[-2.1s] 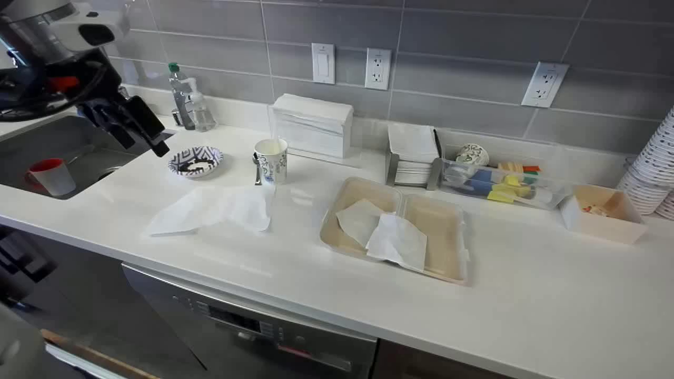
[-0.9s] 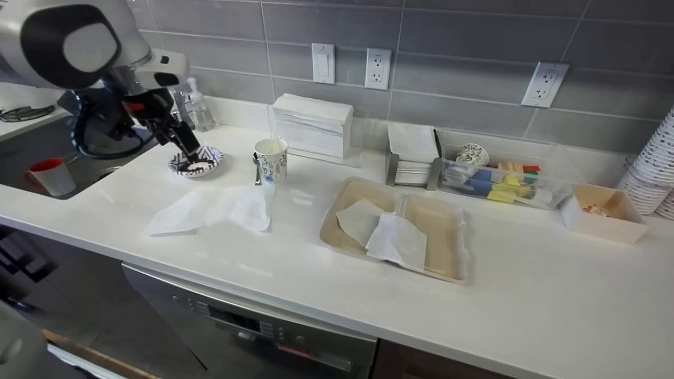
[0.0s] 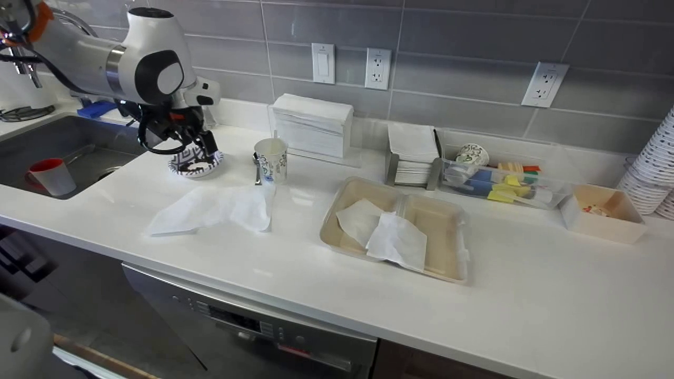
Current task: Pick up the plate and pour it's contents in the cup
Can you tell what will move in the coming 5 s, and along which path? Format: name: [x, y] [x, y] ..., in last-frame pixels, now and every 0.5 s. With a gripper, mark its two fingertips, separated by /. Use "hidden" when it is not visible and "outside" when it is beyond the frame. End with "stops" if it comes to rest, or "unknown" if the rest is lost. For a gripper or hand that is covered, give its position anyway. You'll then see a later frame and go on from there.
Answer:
gripper: [210, 160]/[189, 145] [200, 156]/[186, 144] [197, 155]/[183, 143] [194, 154]/[179, 143] [192, 153]/[176, 145] [196, 154]/[181, 148] [193, 153]/[183, 150] [192, 155]/[184, 153] stops

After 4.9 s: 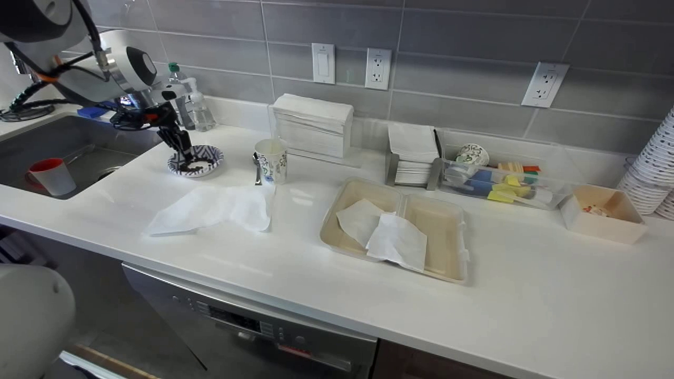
blue and white patterned paper plate: [196, 161] [197, 161] [198, 162] [199, 158] [200, 146] [200, 125] [205, 114] [194, 112] [193, 121] [201, 125] [207, 125]
small dark brown beans: [194, 166] [195, 166] [196, 166] [197, 162] [199, 151] [198, 131] [203, 120] [195, 119] [199, 133] [207, 138] [214, 138]
gripper: [191, 159]/[187, 158] [191, 159]/[185, 158] [190, 158]/[186, 158] [191, 155]/[190, 155] [190, 140]/[189, 140] [189, 121]/[188, 121] [192, 108]/[191, 108] [183, 102]/[181, 102] [182, 109]/[180, 108] [189, 114]/[188, 113] [195, 113]/[194, 113]

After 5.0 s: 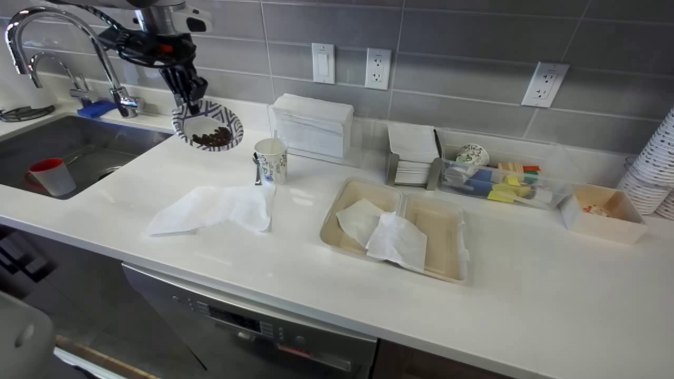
blue and white patterned paper plate: [207, 125] [221, 126] [231, 125] [236, 123] [237, 120] [239, 118] [241, 116] [242, 116] stops
small dark brown beans: [214, 138] [228, 138] [237, 137] [242, 134] [244, 131] [245, 130] [246, 128] [247, 128] stops
gripper: [195, 113]/[194, 113] [210, 114]/[208, 113] [217, 115]/[215, 114] [222, 110]/[220, 110] [223, 106]/[221, 105] [225, 103]/[224, 103] [228, 100]/[226, 99] [231, 96]/[229, 95] [232, 97]/[230, 95] stops

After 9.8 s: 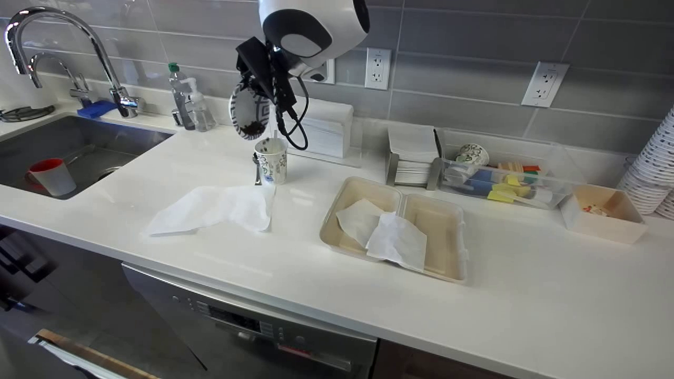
blue and white patterned paper plate: [250, 111] [252, 110] [252, 108] [253, 107] [256, 103] [257, 102] [243, 106] [231, 114] [222, 124] [225, 136] [227, 146]
gripper: [241, 90]/[239, 89] [244, 89]/[242, 88] [242, 87]/[241, 85] [245, 85]/[244, 84] [249, 82]/[248, 80] [251, 81]/[250, 79] [235, 85]/[234, 84] [209, 99]/[207, 98] [203, 114]/[201, 113] [212, 132]/[210, 132] [207, 148]/[205, 149]

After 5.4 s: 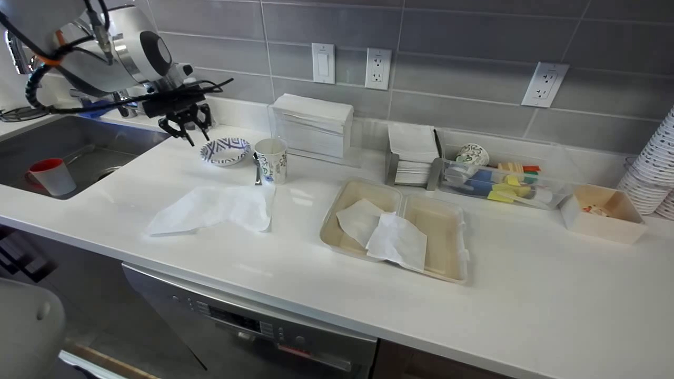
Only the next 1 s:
gripper: [208, 139]/[194, 144] [201, 109]/[167, 113] [218, 96]/[183, 94]

